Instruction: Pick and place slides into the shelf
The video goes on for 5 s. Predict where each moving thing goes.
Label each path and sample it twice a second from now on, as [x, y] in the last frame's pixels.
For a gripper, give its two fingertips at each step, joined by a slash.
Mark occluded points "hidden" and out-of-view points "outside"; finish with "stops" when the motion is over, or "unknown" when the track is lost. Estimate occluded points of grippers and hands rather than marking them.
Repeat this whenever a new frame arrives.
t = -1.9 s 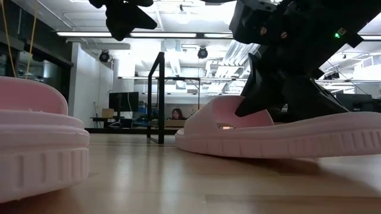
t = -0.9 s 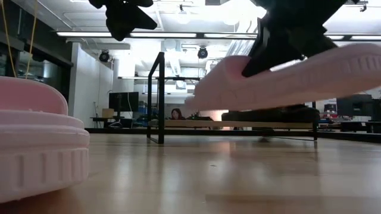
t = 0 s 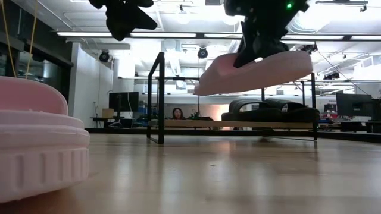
pink slide sandal: [252, 74] [242, 55] [232, 37] [236, 58] [229, 71] [220, 84] [216, 99] [218, 104] [221, 107] [225, 109] [225, 110]
robot's right gripper: [236, 65]/[236, 65] [221, 64]/[221, 64] [223, 37]/[223, 37] [231, 52]/[231, 52] [225, 63]/[225, 63] [218, 77]/[218, 77] [213, 89]/[213, 89] [219, 94]/[219, 94] [224, 97]/[224, 97] [225, 98]/[225, 98] [226, 99]/[226, 99]

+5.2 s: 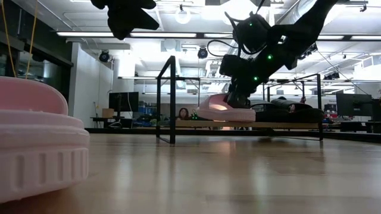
robot's left gripper: [160, 14]/outside [160, 14]/outside [160, 14]/outside [160, 14]/outside [158, 16]/outside [155, 20]/[152, 3] [149, 28]/[146, 12] [123, 52]/[118, 39] [92, 47]/[78, 29] [72, 70]/[58, 54] [46, 78]/[28, 57]
robot's right gripper: [225, 100]/[225, 100] [225, 102]/[226, 99] [225, 101]/[227, 93] [212, 85]/[215, 77] [212, 91]/[213, 84] [205, 69]/[203, 66] [191, 33]/[188, 33] [175, 35]/[172, 35] [177, 38]/[176, 37] [176, 27]/[175, 26] [185, 39]/[182, 35]

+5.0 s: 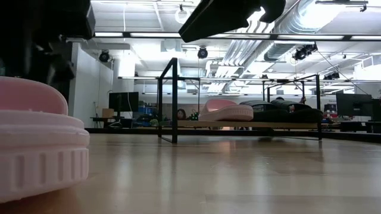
pink slide sandal: [35, 139] [35, 139] [35, 139] [36, 143] [39, 147] [39, 148] [39, 144] [113, 113] [150, 77] [190, 36] [194, 26]
robot's left gripper: [46, 78]/[28, 57] [21, 89]/[1, 64] [23, 95]/[5, 68] [20, 109]/[0, 81] [19, 100]/outside outside [4, 72]/[2, 70] outside outside outside outside
robot's right gripper: [185, 39]/[182, 35] [186, 37]/[183, 32] [183, 19]/[180, 17] [183, 18]/[180, 16] [183, 18]/[180, 16] [183, 18]/[180, 16] [190, 15]/[187, 8] outside outside outside outside

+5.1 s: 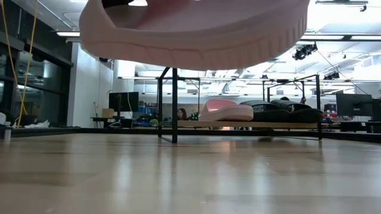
pink slide sandal: [193, 25] [188, 16] [182, 7] [180, 4] [167, 1] [164, 1] [165, 2] [169, 4] [184, 10] [200, 16] [212, 25]
robot's right gripper: outside outside outside outside outside outside outside outside outside outside [210, 21]/[210, 21]

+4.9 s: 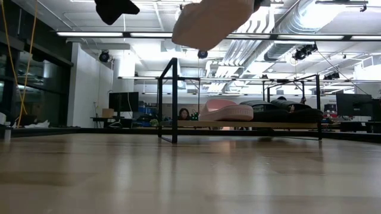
pink slide sandal: [213, 21] [207, 41] [201, 65] [191, 84] [188, 99] [187, 106] [189, 109] stops
robot's left gripper: outside outside outside outside outside outside outside outside outside outside [145, 7]/outside
robot's right gripper: [211, 14]/[211, 14] [207, 37]/[207, 37] [201, 56]/[201, 56] [191, 75]/[191, 75] [189, 90]/[189, 90] [188, 96]/[188, 96] [191, 101]/[191, 101] [192, 104]/[192, 101] [189, 101]/[190, 96] [188, 95]/[188, 89] [202, 66]/[202, 65]

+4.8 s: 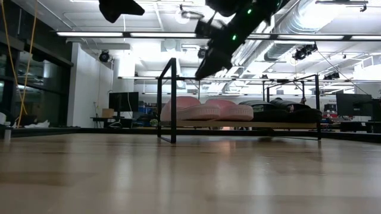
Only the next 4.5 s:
robot's left gripper: [146, 1]/outside [143, 9]/outside [141, 4]/outside outside outside outside outside outside outside outside
robot's right gripper: [196, 80]/[197, 76] [208, 40]/[207, 43] [213, 1]/[211, 4] outside outside outside outside outside outside outside

